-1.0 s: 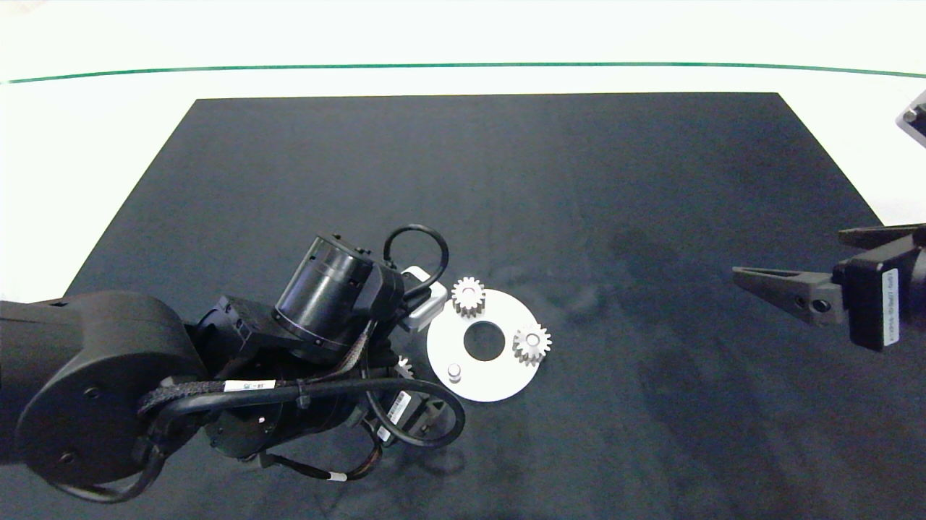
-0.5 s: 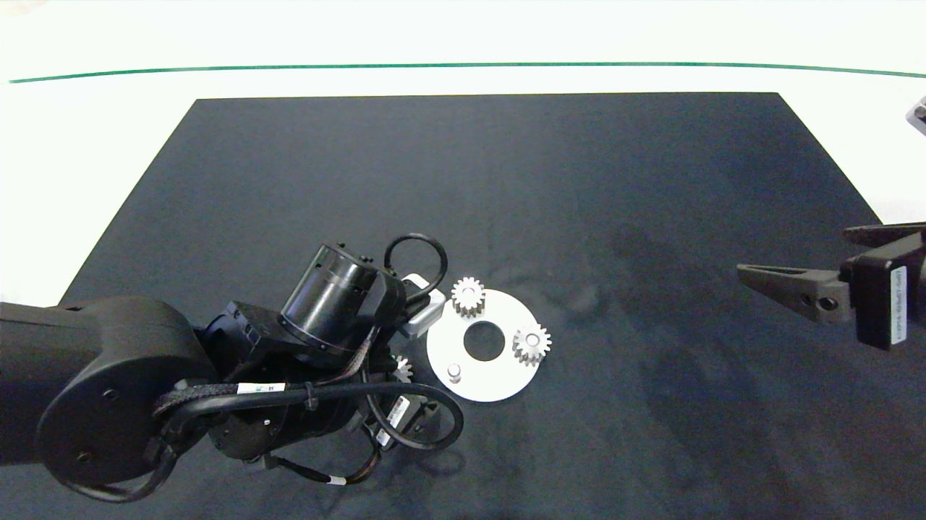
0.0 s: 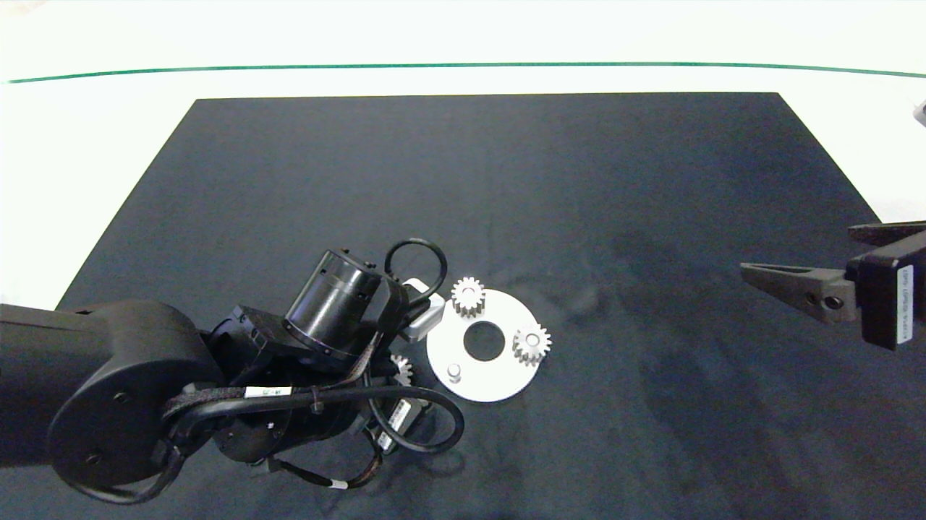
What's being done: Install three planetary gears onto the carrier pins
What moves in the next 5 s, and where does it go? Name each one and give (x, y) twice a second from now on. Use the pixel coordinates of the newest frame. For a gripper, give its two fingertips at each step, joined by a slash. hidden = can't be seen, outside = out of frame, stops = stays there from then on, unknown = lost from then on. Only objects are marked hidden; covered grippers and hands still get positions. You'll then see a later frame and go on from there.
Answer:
silver planetary gear: (396, 371) (402, 374) (407, 376) (407, 376) (401, 374) (394, 372) (391, 361) (421, 368) (444, 373) (455, 374) (460, 369)
robot's left gripper: (386, 364)/(427, 405) (395, 367)/(426, 398) (399, 376)/(421, 398) (405, 378)/(417, 391) (393, 381)/(401, 389) (393, 373)/(401, 382) (385, 362)/(394, 371) (420, 370)/(429, 381) (444, 375)/(452, 386) (454, 375)/(462, 385) (458, 369)/(466, 379)
robot's right gripper: (748, 264)/(858, 227) (748, 264)/(858, 227) (748, 264)/(858, 228) (747, 265)/(857, 228) (751, 263)/(861, 226) (758, 259)/(870, 223) (768, 255)/(881, 219) stops

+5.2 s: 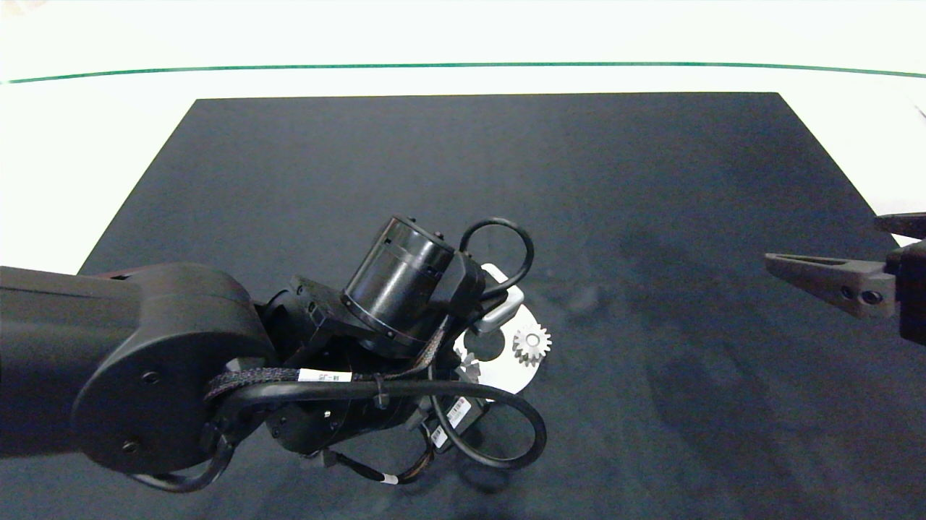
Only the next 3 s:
robot's left gripper: (459, 368)/(467, 379) (457, 364)/(464, 374) (449, 362)/(457, 373) (450, 364)/(457, 374) (429, 334)/(484, 407) (400, 309)/(460, 375) (243, 251)/(328, 289)
robot's right gripper: (772, 255)/(886, 217) (773, 256)/(886, 217) (773, 255)/(887, 217) (776, 255)/(889, 216) (780, 253)/(894, 214) (781, 251)/(897, 212) (821, 261)/outside

